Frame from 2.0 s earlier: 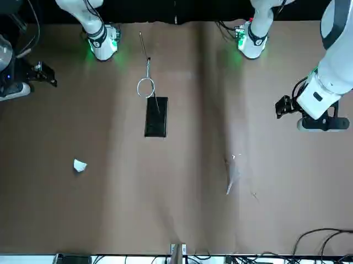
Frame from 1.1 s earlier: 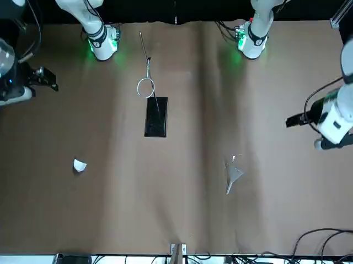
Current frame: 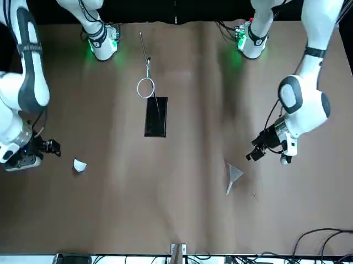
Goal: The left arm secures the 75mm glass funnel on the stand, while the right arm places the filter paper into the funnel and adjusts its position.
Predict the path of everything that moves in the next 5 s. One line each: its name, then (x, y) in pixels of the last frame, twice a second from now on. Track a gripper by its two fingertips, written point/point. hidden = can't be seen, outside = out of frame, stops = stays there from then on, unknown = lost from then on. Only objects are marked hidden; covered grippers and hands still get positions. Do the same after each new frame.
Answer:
clear funnel: (233, 176) (233, 176) (233, 176) (233, 176) (233, 176) (233, 176) (232, 178) (232, 179) (232, 179) (233, 179) (231, 169)
white folded filter paper: (79, 166) (79, 166) (79, 166) (79, 166) (79, 166) (80, 166) (80, 166) (80, 166) (79, 159) (75, 143) (71, 128)
left gripper: (60, 156)/(60, 151) (66, 168)/(66, 162) (74, 166)/(73, 159) (77, 164)/(76, 158) (79, 164)/(78, 157) (80, 165)/(79, 159) (79, 166)/(79, 161) (78, 165)/(79, 161) (75, 158)/(77, 154) (71, 142)/(72, 137) (67, 127)/(67, 122)
right gripper: (254, 161)/(247, 158) (243, 171)/(241, 154) (242, 175)/(240, 158) (237, 178)/(236, 162) (236, 177)/(235, 166) (236, 176)/(235, 170) (236, 176)/(235, 172) (236, 175)/(235, 172) (237, 174)/(236, 172) (240, 173)/(238, 171) (238, 163)/(236, 161)

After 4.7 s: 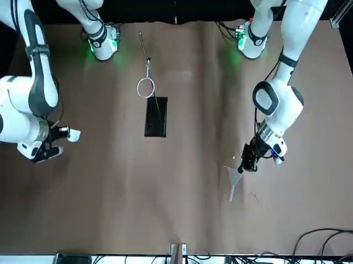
clear funnel: (234, 179) (228, 160) (223, 140) (217, 126) (217, 121) (216, 116) (215, 116) (215, 118) (216, 120) (213, 121) (209, 123)
white folded filter paper: (73, 135) (69, 121) (66, 117) stops
left gripper: (69, 135)/(70, 130) (64, 121)/(64, 116) (61, 117)/(61, 112) stops
right gripper: (240, 173)/(239, 170) (236, 155)/(234, 152) (232, 136)/(230, 134) (226, 124)/(225, 122) (226, 118)/(224, 115) (225, 113)/(223, 111) (223, 113)/(221, 111) (222, 115)/(221, 112) (223, 116)/(221, 113) (221, 116)/(219, 114) (217, 118)/(216, 115)

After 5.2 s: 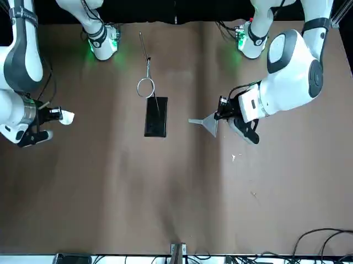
clear funnel: (207, 123) (195, 114) (180, 105) (168, 96) (165, 92) (159, 86) (151, 78) (147, 74) (143, 74) (142, 78) (142, 84)
right gripper: (216, 118)/(215, 116) (203, 108)/(201, 105) (189, 97)/(187, 94) (178, 88)/(176, 85) (175, 86)/(173, 83) (169, 81)/(168, 78) (162, 73)/(160, 70) (157, 70)/(155, 67) (153, 70)/(152, 67) (151, 74)/(150, 70) (152, 79)/(149, 76)

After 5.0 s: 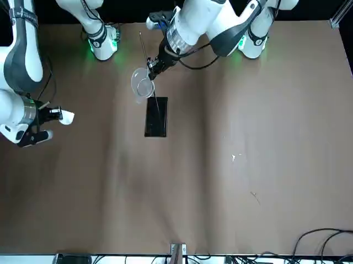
white folded filter paper: (66, 117) (66, 117) (68, 117) (82, 109) (106, 91) (126, 77) (141, 75) (146, 83) (146, 88) stops
left gripper: (61, 117)/(61, 112) (61, 117)/(61, 112) (63, 117)/(63, 112) (77, 108)/(78, 103) (102, 88)/(103, 84) (123, 74)/(125, 70) (139, 71)/(141, 68) (147, 79)/(148, 76) (142, 87)/(143, 83) (128, 94)/(128, 89) (108, 100)/(108, 95)
right gripper: (152, 79)/(149, 76) (151, 83)/(149, 79) (152, 86)/(150, 82) (152, 86)/(148, 83) (155, 89)/(150, 87) (162, 98)/(159, 95) (178, 109)/(174, 105) (198, 119)/(191, 115) (216, 124)/(207, 119) (236, 127)/(228, 121) (240, 114)/(236, 107)

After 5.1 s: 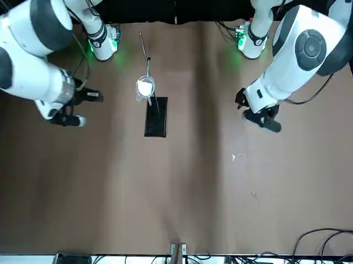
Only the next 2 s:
left gripper: (103, 101)/(102, 96) (66, 101)/(65, 96) (66, 99)/(66, 94) (63, 99)/(63, 94) (58, 98)/(58, 94)
right gripper: (239, 109)/(237, 102) (256, 104)/(253, 99) (267, 104)/(264, 98) (274, 102)/(271, 97) (279, 100)/(277, 95)

